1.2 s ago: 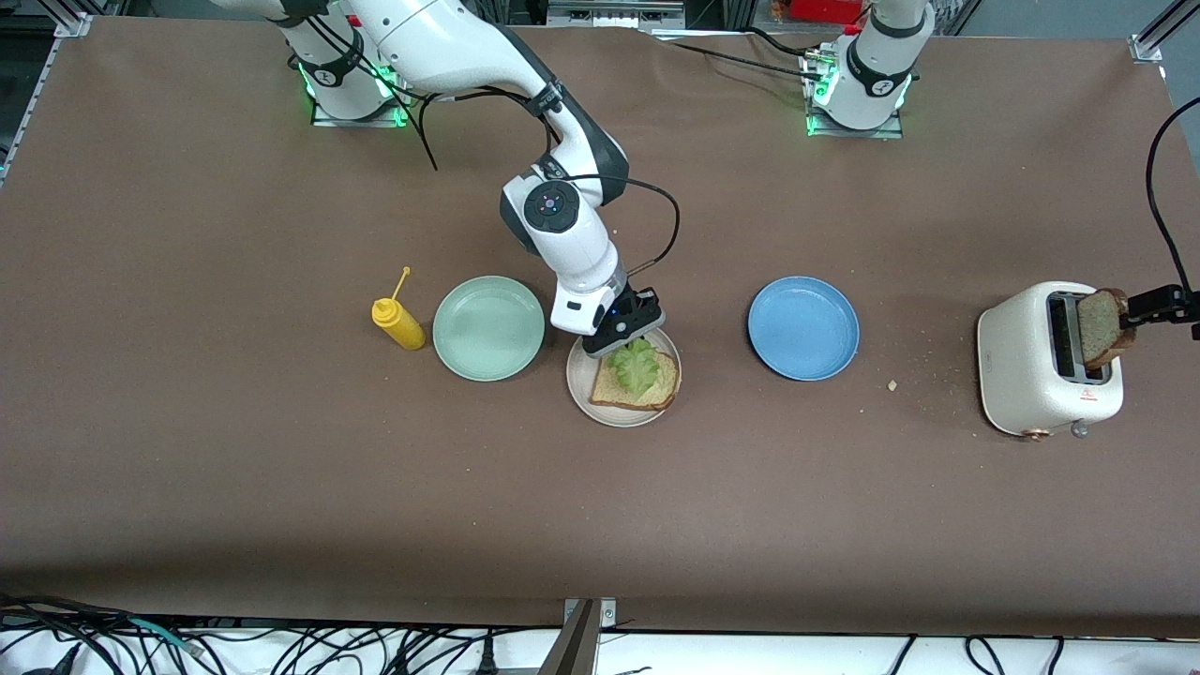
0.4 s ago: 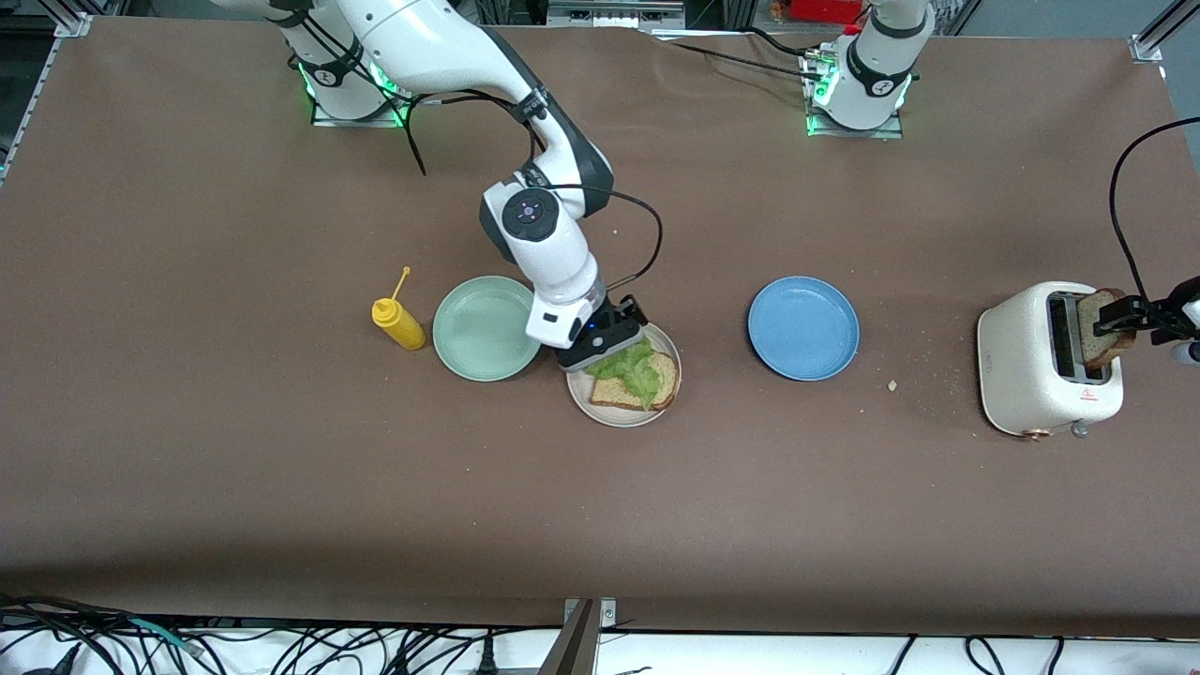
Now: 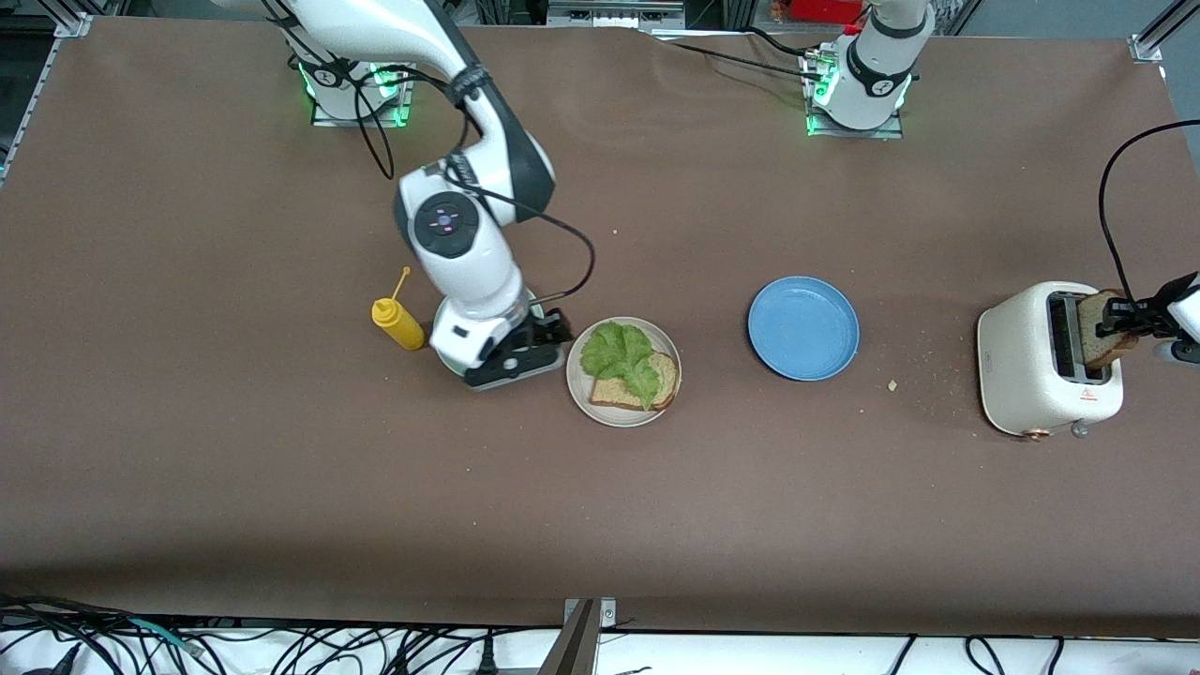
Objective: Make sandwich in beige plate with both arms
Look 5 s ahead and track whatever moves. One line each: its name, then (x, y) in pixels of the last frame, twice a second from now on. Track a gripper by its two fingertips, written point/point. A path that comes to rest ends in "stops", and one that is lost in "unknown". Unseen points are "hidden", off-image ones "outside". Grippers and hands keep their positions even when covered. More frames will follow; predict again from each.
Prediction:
bread slice: (1104, 328) (1145, 330) (1130, 319) (956, 313) (802, 304) (714, 313) (662, 333) (626, 352) stops
robot's left gripper: (1100, 331)/(1115, 333) (1157, 326)/(1163, 327) (1145, 313)/(1152, 315) (960, 309)/(964, 311) (805, 304)/(808, 306) (720, 320)/(724, 321) (654, 335)/(658, 335) (629, 352)/(632, 352) (627, 352)/(633, 352) (621, 353)/(647, 355) (640, 373)/(677, 374)
robot's right gripper: (499, 368)/(554, 353) (376, 335)/(438, 322) (253, 309)/(321, 295) (184, 294)/(257, 283) (106, 269)/(183, 257) (136, 258)/(206, 253) (100, 226)/(175, 224) (93, 229)/(169, 227) (95, 224)/(170, 223) (92, 248)/(168, 246) (92, 250)/(167, 249)

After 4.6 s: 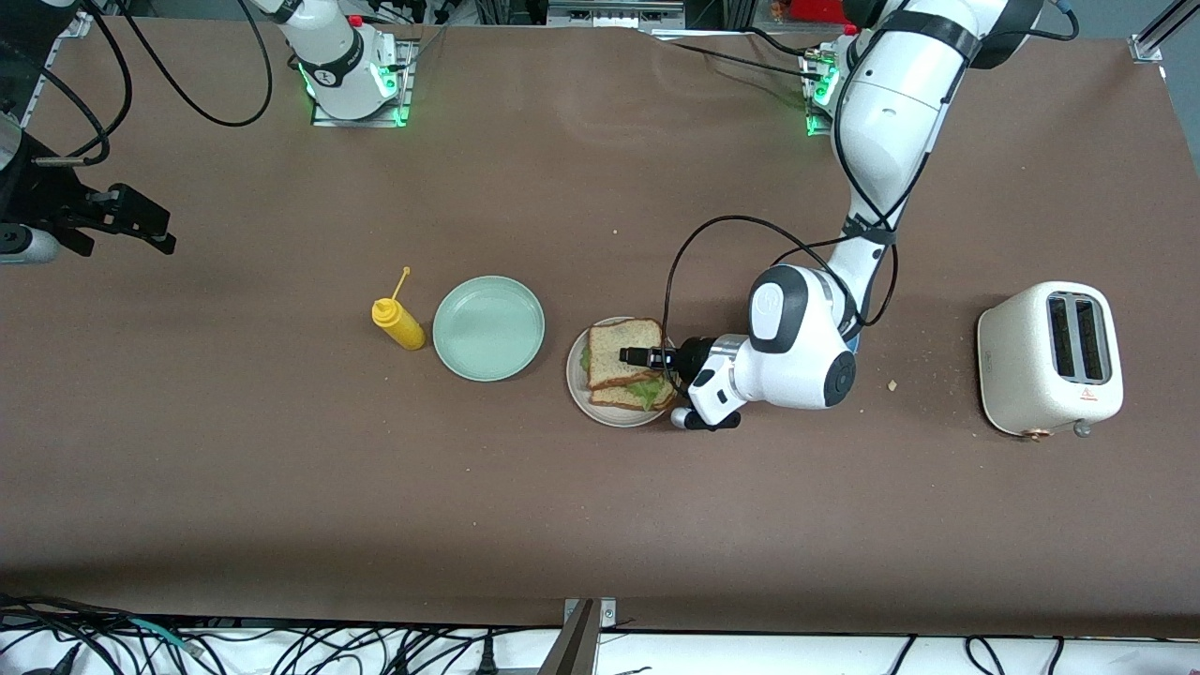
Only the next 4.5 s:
robot's left gripper: (621, 353)/(648, 355) (643, 376)/(681, 376) (706, 413)/(746, 411) (796, 427)/(843, 424) (889, 399)/(946, 398) (955, 353)/(1020, 351) (1012, 319)/(1083, 317) (1038, 244)/(1117, 246) (1049, 253)/(1130, 255) (1039, 263)/(1119, 265)

